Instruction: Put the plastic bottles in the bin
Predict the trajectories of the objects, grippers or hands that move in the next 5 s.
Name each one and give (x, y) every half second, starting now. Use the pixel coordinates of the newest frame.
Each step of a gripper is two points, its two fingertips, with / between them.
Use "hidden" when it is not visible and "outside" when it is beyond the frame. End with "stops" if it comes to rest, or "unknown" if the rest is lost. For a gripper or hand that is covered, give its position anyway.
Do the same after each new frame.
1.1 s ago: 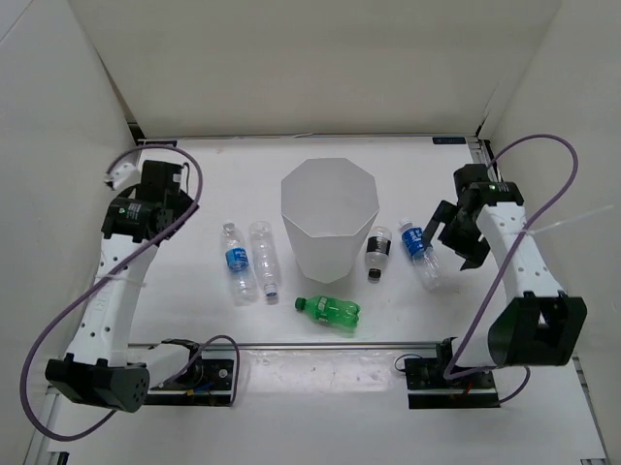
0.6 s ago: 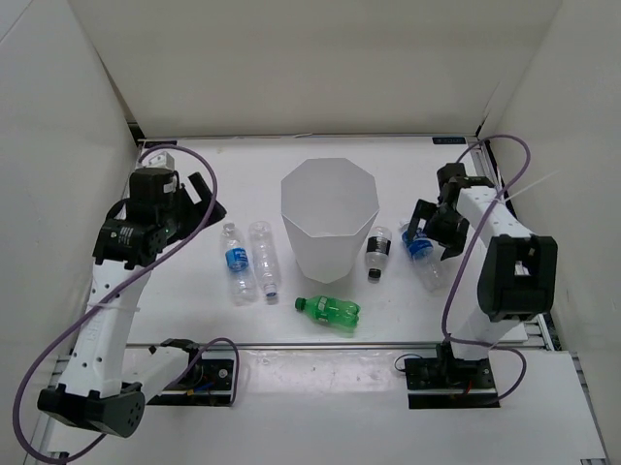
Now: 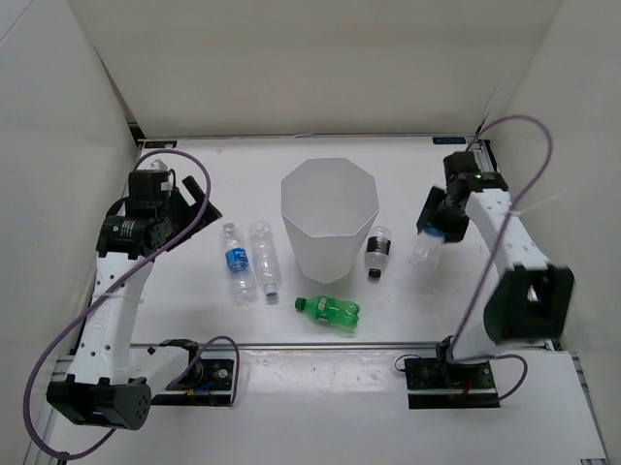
blue-label water bottle: (429, 245) hidden hidden hidden hidden (324, 244) stops
blue-label water bottle: (238, 263) (238, 263) (238, 263) (240, 261) (233, 255) (219, 194) (270, 217) (316, 237) stops
small black-label bottle: (377, 252) (377, 252) (377, 252) (377, 252) (377, 252) (377, 252) (377, 252) (378, 251) (386, 246) (365, 236) (343, 227)
left gripper: (220, 216)/(188, 177) (212, 237)/(206, 202) (204, 257)/(223, 227) (208, 263)/(237, 237) (210, 253)/(238, 232) (198, 189)/(221, 163) (270, 180)/(275, 139) (329, 174)/(316, 119) (243, 206)/(215, 162) (242, 226)/(238, 191) (240, 247)/(261, 220)
right gripper: (419, 229)/(447, 242) (400, 216)/(429, 225) (381, 204)/(412, 208) (363, 208)/(392, 208) (376, 220)/(405, 221) (390, 227)/(416, 234) (391, 234)/(418, 249) (390, 240)/(418, 262) (373, 247)/(394, 258) (363, 221)/(390, 231) (353, 196)/(386, 204)

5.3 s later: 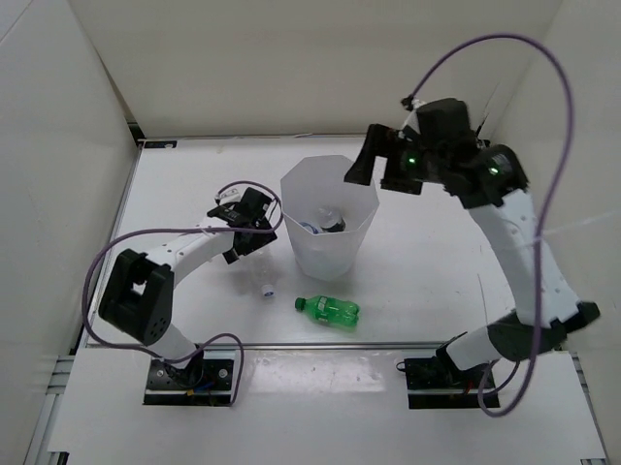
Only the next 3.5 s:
clear unlabelled bottle: (260, 260) (248, 201) (241, 165) hidden (330, 218) stops
green soda bottle: (329, 311) (329, 311) (329, 311) (329, 311) (329, 311) (328, 292) (323, 230) (319, 168)
left gripper: (239, 260)/(275, 237) (239, 197)/(236, 170) (258, 156)/(260, 134) (279, 164)/(303, 142) (248, 195)/(219, 152) (235, 229)/(209, 188) (231, 236)/(202, 197) (227, 243)/(195, 206)
right gripper: (347, 181)/(384, 188) (370, 201)/(406, 211) (384, 217)/(420, 228) (379, 250)/(412, 263) (359, 306)/(384, 327) (339, 299)/(358, 326) (333, 251)/(355, 280) (326, 203)/(352, 234)

